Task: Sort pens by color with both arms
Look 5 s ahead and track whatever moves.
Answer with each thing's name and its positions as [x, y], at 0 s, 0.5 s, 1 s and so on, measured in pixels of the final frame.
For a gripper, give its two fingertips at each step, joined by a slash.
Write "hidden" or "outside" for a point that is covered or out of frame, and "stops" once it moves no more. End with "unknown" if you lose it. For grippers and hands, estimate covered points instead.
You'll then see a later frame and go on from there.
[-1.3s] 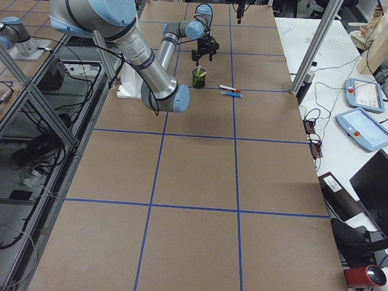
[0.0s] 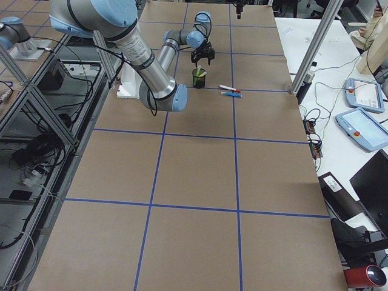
robot's right gripper: [208, 65]/[196, 67] [206, 66]/[195, 67] [204, 67]/[195, 68] [200, 69]/[193, 70] [200, 69]/[194, 69] [201, 69]/[195, 69] [202, 69]/[196, 69] [203, 69]/[197, 69] [202, 68]/[197, 68] [200, 69]/[198, 69] [200, 65]/[197, 65]

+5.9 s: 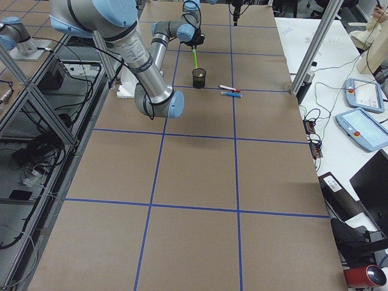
green highlighter pen: [195, 58] [211, 55] [227, 52] [237, 54] [238, 61] [240, 69] [237, 76] [235, 81] stops
robot's left gripper: [237, 20]/[235, 27] [234, 24]/[232, 31] [229, 23]/[227, 29] [225, 22]/[223, 29] [224, 23]/[222, 29] [224, 23]/[222, 29] [224, 23]/[222, 29] [224, 23]/[222, 29] [221, 32]/[220, 38] [212, 46]/[210, 52] [203, 56]/[202, 63]
robot's right gripper: [195, 49]/[192, 49] [202, 40]/[200, 41] [219, 44]/[218, 46] [232, 49]/[231, 51] [236, 58]/[235, 60] [231, 65]/[231, 67] [230, 66]/[229, 68] [233, 63]/[233, 69] [237, 65]/[239, 75] [242, 76]/[245, 87] [247, 84]/[249, 96]

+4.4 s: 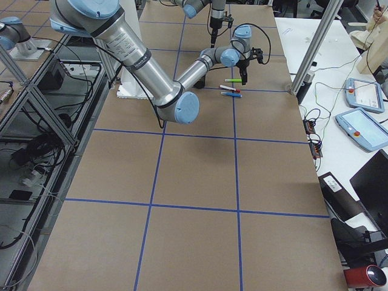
robot's left gripper: [213, 44]/[212, 50] [204, 55]/[203, 62] [205, 65]/[204, 73] [206, 69]/[204, 76] [207, 70]/[206, 77] [205, 73]/[204, 79] stops
robot's right gripper: [241, 74]/[244, 85] [247, 84]/[249, 95] [247, 85]/[249, 97] [247, 85]/[249, 97] stops

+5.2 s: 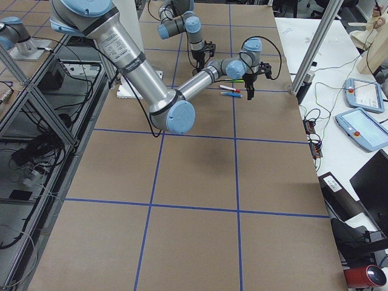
robot's left gripper: [203, 73]/[202, 77] [200, 74]/[199, 78] [199, 74]/[198, 79] [199, 74]/[198, 79] [201, 74]/[199, 78] [202, 73]/[201, 77] [204, 72]/[204, 76] [208, 71]/[207, 75] [209, 71]/[208, 74] stops

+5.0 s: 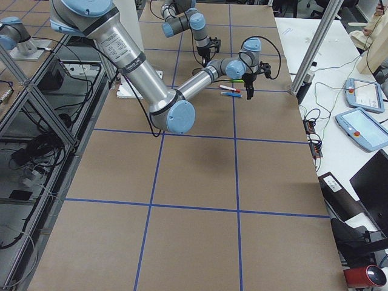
robot's left gripper: [209, 70]/[208, 72] [212, 65]/[212, 66] [219, 56]/[218, 57] [230, 46]/[230, 47] [245, 50]/[245, 51] [249, 54]/[250, 55] [248, 58]/[248, 59] [243, 62]/[243, 64] [238, 67]/[239, 68] stops

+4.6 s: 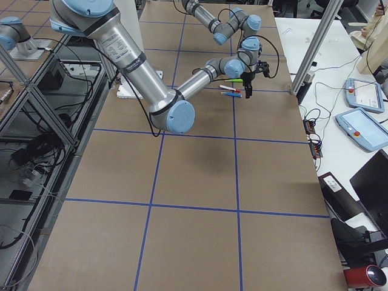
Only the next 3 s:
robot's left gripper: [237, 68]/[237, 70] [239, 65]/[239, 68] [247, 41]/[247, 48] [250, 21]/[249, 27] [247, 6]/[244, 11] outside outside
robot's right gripper: [244, 87]/[247, 98] [245, 86]/[248, 98] [252, 93]/[256, 105] [260, 110]/[266, 124] [260, 134]/[265, 149] [257, 149]/[261, 168] [253, 160]/[256, 180]

